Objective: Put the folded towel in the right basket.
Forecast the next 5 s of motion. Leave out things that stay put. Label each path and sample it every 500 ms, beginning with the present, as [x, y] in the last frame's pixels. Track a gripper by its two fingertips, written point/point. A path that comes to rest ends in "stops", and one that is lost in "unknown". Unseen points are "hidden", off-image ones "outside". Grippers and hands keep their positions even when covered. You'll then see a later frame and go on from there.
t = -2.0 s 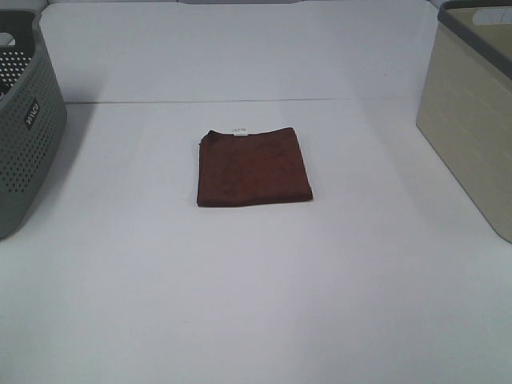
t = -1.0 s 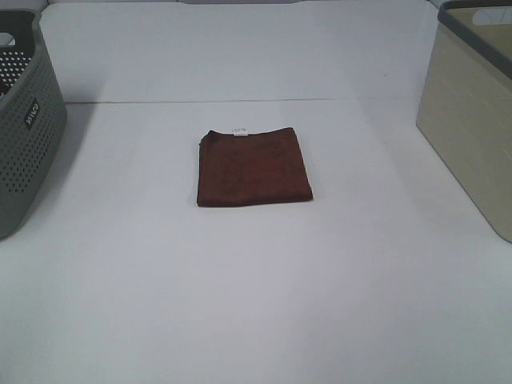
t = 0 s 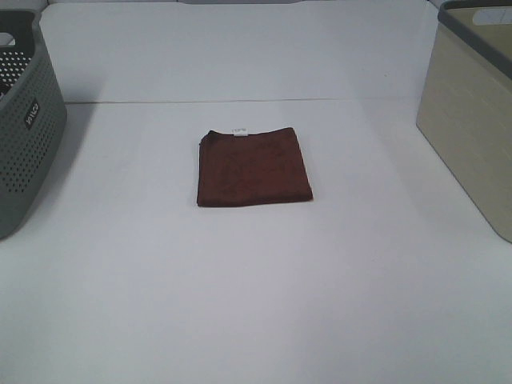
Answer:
black robot gripper: outside outside outside outside outside outside outside outside [383, 68]/[443, 105] [294, 81]/[345, 119] [257, 103]/[304, 134]

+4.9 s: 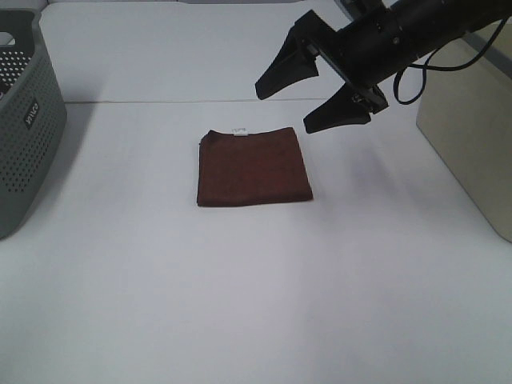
folded brown towel: [253, 168] [253, 168] [253, 168] [253, 168] [253, 168] [244, 168] [240, 168] [244, 160] [267, 125] [335, 54] [415, 15]
black robot gripper: [258, 93]/[306, 127] [254, 130]/[297, 153] [267, 146]/[307, 160] [271, 160]/[310, 171] [265, 160]/[306, 171] [269, 167]/[292, 172] [275, 174]/[282, 175] [272, 142]/[276, 143] [278, 77]/[282, 80] outside outside

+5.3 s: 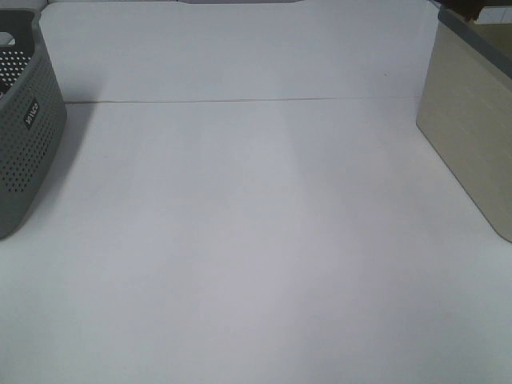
folded brown towel: [458, 0] [488, 3] [491, 13] [496, 26] [505, 36] [502, 34] hidden hidden hidden hidden hidden

